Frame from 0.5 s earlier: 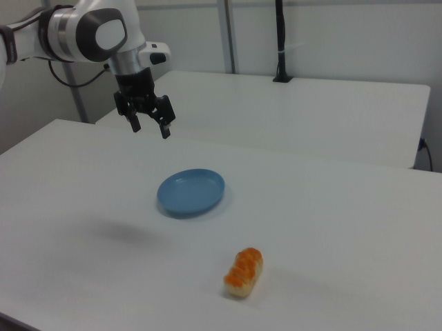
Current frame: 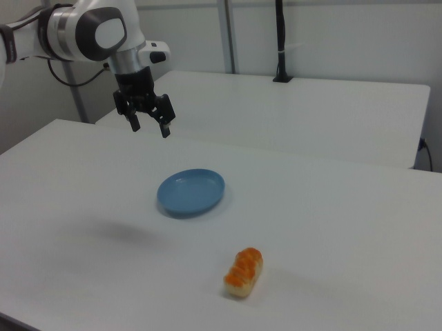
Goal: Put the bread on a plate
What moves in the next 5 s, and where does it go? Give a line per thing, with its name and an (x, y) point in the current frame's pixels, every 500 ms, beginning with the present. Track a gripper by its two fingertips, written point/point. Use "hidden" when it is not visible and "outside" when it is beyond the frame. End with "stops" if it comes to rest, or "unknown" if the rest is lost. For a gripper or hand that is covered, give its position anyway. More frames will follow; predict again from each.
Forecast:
orange-topped bread roll: (244, 272) (244, 272) (244, 272) (244, 272) (244, 272) (244, 268) (242, 236) (227, 209) (198, 186) (188, 177) (195, 181)
gripper: (168, 136)/(141, 131) (171, 141)/(143, 136) (209, 173)/(176, 167) (256, 237)/(220, 230) (261, 265)/(225, 259) (265, 281)/(231, 277) (253, 271)/(244, 270) (228, 187)/(222, 187) (193, 180)/(189, 180) (196, 185)/(185, 184) (207, 174)/(180, 173)

